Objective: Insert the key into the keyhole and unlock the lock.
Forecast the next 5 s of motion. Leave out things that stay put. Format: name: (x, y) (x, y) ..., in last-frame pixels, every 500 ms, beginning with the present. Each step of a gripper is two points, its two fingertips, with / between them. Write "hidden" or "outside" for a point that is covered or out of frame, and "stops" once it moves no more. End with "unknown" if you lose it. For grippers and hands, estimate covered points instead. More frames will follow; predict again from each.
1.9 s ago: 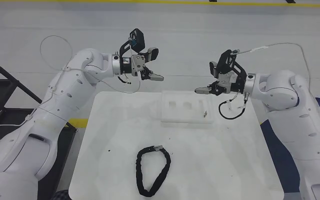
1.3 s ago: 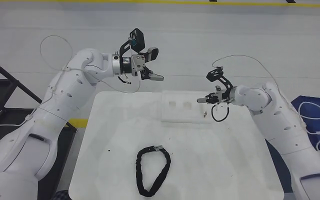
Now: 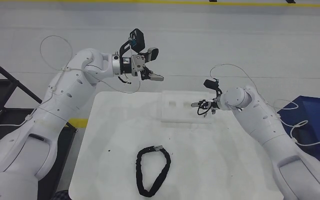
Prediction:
small metal key: (206, 114) (206, 114) (206, 114) hidden hidden hidden hidden (201, 98) (208, 94) (211, 92) (211, 92)
robot's left gripper: (158, 52)/(164, 80) (158, 52)/(164, 80) (158, 52)/(164, 80) (158, 52)/(164, 80) (158, 52)/(164, 80) (158, 52)/(164, 80) (158, 52)/(164, 80) (158, 52)/(164, 80) (158, 52)/(164, 80) (158, 51)/(164, 80) (157, 86)/(159, 113)
robot's right gripper: (190, 105)/(211, 109) (192, 110)/(213, 110) (196, 114)/(212, 114) (200, 114)/(207, 114) (203, 115)/(203, 115) (204, 111)/(205, 111) (197, 102)/(197, 102) (200, 97)/(200, 97) (212, 92)/(212, 92) stops

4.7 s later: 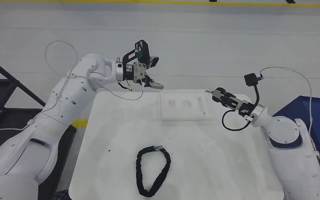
small metal key: (211, 92) (211, 92) (211, 92) (211, 92) (211, 92) (211, 92) (211, 92) (211, 92) (208, 97) (199, 108) (194, 121)
black sleeved chain lock: (153, 170) (153, 170) (153, 170) (153, 170) (153, 170) (153, 170) (153, 170) (153, 170) (156, 164) (162, 151) (170, 138)
robot's left gripper: (158, 60)/(163, 89) (159, 97)/(160, 124) (161, 115)/(158, 141) (161, 116)/(158, 142) (156, 123)/(154, 150) (156, 131)/(153, 159) (157, 133)/(154, 161) (160, 142)/(158, 153) (162, 141)/(162, 142) (167, 131)/(167, 132) (174, 126)/(174, 127)
robot's right gripper: (212, 92)/(212, 92) (212, 92)/(212, 92) (212, 92)/(212, 92) (212, 92)/(212, 92) (212, 92)/(212, 92) (212, 92)/(212, 92) (212, 92)/(212, 92) (212, 92)/(212, 92) (212, 92)/(212, 92) (201, 105)/(202, 105) (193, 122)/(193, 122)

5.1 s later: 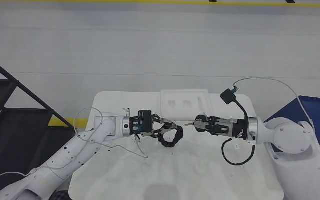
small metal key: (193, 124) (193, 124) (192, 125) (193, 123) (193, 121) (193, 120) (191, 121) (190, 122) (190, 124) (187, 123) (182, 118)
black sleeved chain lock: (171, 135) (173, 135) (175, 134) (180, 131) (182, 130) (182, 131) (182, 131) (183, 133) (183, 136) (173, 136) (167, 132)
robot's left gripper: (174, 125)/(175, 126) (177, 123)/(178, 124) (178, 122)/(178, 123) (185, 118)/(185, 119) (187, 120)/(187, 121) (187, 119)/(187, 120) (187, 119)/(188, 120) (189, 120)/(189, 121) (190, 124)/(190, 125) (180, 124)/(180, 125) (176, 120)/(176, 121)
robot's right gripper: (193, 123)/(193, 123) (193, 123)/(193, 123) (192, 123)/(193, 123) (191, 125)/(191, 125) (192, 121)/(193, 120) (193, 120)/(194, 120) (192, 119)/(193, 119) (189, 121)/(190, 120) (181, 121)/(199, 115) (188, 139)/(208, 113) (191, 143)/(208, 114)

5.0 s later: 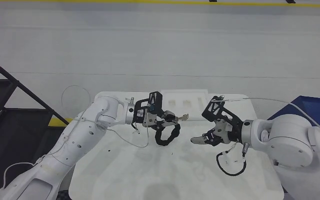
small metal key: (182, 118) (183, 124) (184, 124) (184, 125) (184, 125) (184, 125) (184, 120) (184, 114) (185, 112) (178, 109) (174, 126)
black sleeved chain lock: (167, 132) (169, 139) (169, 139) (169, 140) (170, 140) (172, 140) (174, 136) (175, 132) (177, 131) (178, 130) (177, 140)
robot's left gripper: (176, 120)/(176, 121) (178, 126)/(178, 127) (178, 127)/(178, 128) (178, 128)/(178, 129) (179, 128)/(179, 129) (180, 129)/(180, 130) (180, 123)/(180, 124) (179, 117)/(179, 118) (180, 116)/(180, 117) (172, 112)/(172, 113) (166, 127)/(166, 128)
robot's right gripper: (191, 143)/(208, 114) (186, 155)/(191, 116) (185, 139)/(188, 119) (184, 127)/(184, 127) (182, 125)/(182, 125) (181, 127)/(182, 126) (179, 130)/(186, 120) (184, 132)/(194, 113) (181, 125)/(184, 120) (193, 125)/(193, 125) (193, 139)/(196, 133)

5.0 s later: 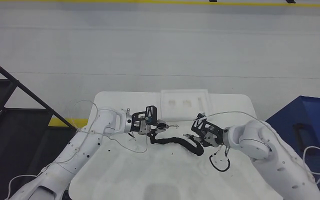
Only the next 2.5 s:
small metal key: (174, 126) (178, 138) (182, 151) (185, 158) stops
black sleeved chain lock: (177, 140) (177, 144) (177, 147) stops
robot's left gripper: (166, 127)/(166, 128) (172, 140)/(172, 141) (175, 116)/(173, 144) (164, 76)/(166, 108) (158, 60)/(159, 92) (157, 60)/(159, 92)
robot's right gripper: (193, 139)/(196, 133) (193, 144)/(207, 117) (189, 144)/(199, 114) (199, 121)/(206, 92) (212, 101)/(217, 73) (212, 101)/(217, 73)

